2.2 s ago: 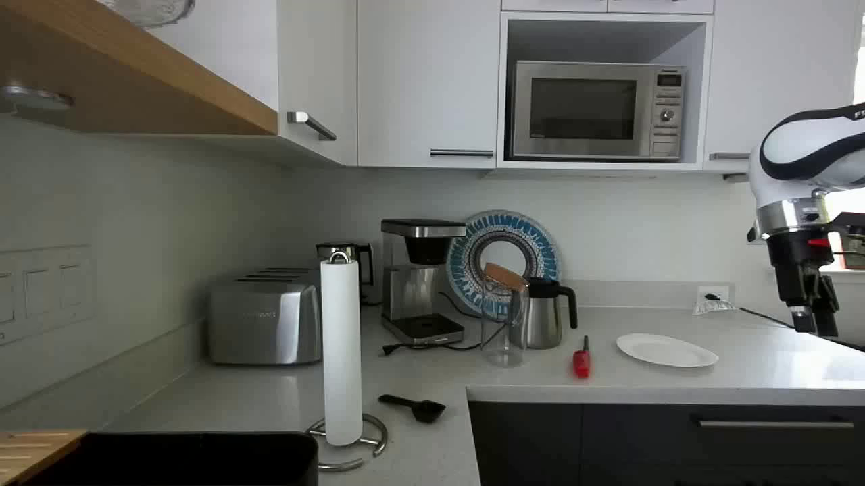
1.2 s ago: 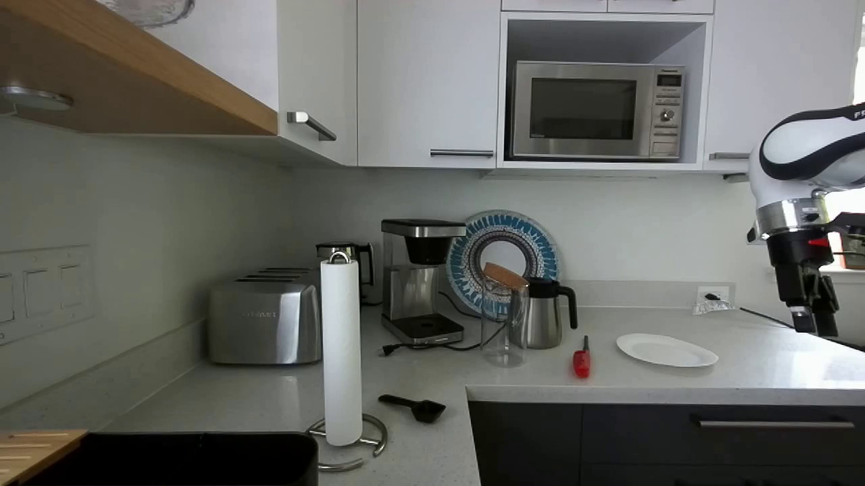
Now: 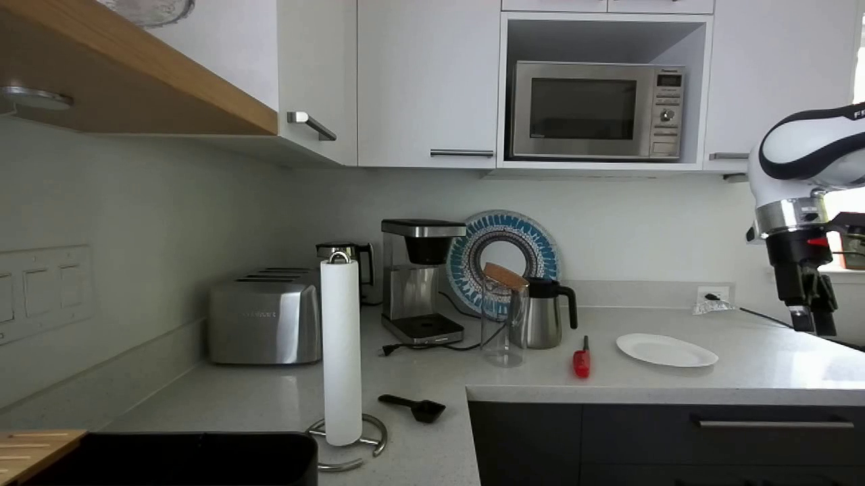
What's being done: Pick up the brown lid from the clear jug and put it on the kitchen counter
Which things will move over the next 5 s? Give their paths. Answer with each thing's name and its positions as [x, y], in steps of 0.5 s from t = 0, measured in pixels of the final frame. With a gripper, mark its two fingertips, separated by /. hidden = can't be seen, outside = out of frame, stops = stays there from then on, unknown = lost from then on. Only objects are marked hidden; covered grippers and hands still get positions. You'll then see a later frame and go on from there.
gripper: [826, 335]/[806, 333] [793, 311]/[776, 311] [710, 262]/[692, 267] [648, 237]/[631, 253] [628, 227]/[610, 250] [629, 226]/[610, 249] [580, 216]/[563, 238] [553, 229]/[535, 253] [529, 239]/[507, 266] [524, 250]/[498, 275] [532, 250]/[506, 277]

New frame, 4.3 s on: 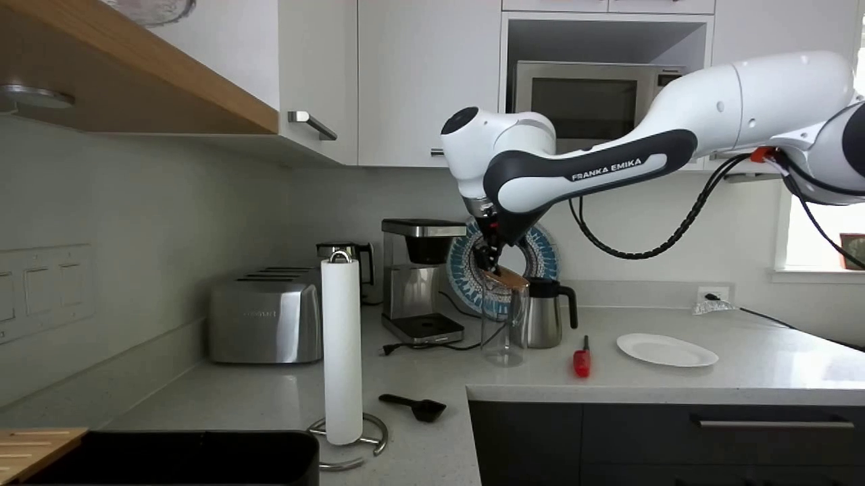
gripper: [524, 246]/[499, 272] [530, 250]/[504, 277] [530, 248]/[505, 274] [522, 247]/[497, 272] [516, 252]/[492, 275] [512, 255]/[488, 279] [513, 256]/[492, 280] [505, 260]/[489, 278] [500, 261]/[488, 275] [499, 259]/[490, 270] [500, 249]/[490, 260]

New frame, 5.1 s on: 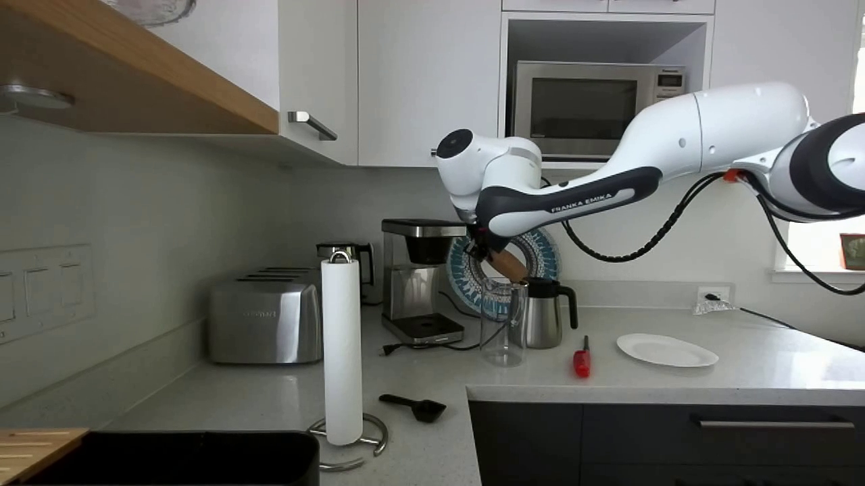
brown round lid: [504, 262] [476, 256] [449, 251] [423, 245] [414, 255] [398, 298] [408, 331] [435, 348] [443, 353] [442, 361] [441, 367]
gripper: [500, 247]/[490, 257] [487, 215]/[479, 227] [442, 213]/[438, 227] [412, 227]/[411, 242] [406, 234]/[404, 248] [386, 286]/[384, 301] [399, 318]/[396, 334] [427, 337]/[424, 352] [434, 334]/[430, 355] [435, 324]/[425, 359] [425, 310]/[410, 342]

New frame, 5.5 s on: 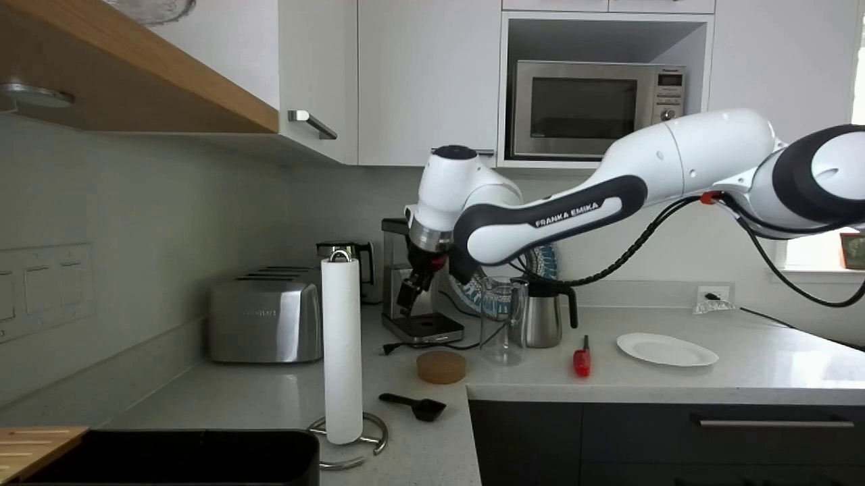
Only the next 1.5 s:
gripper: [424, 289]/[407, 313] [432, 275]/[417, 290] [490, 272]/[474, 282] [613, 265]/[596, 280]

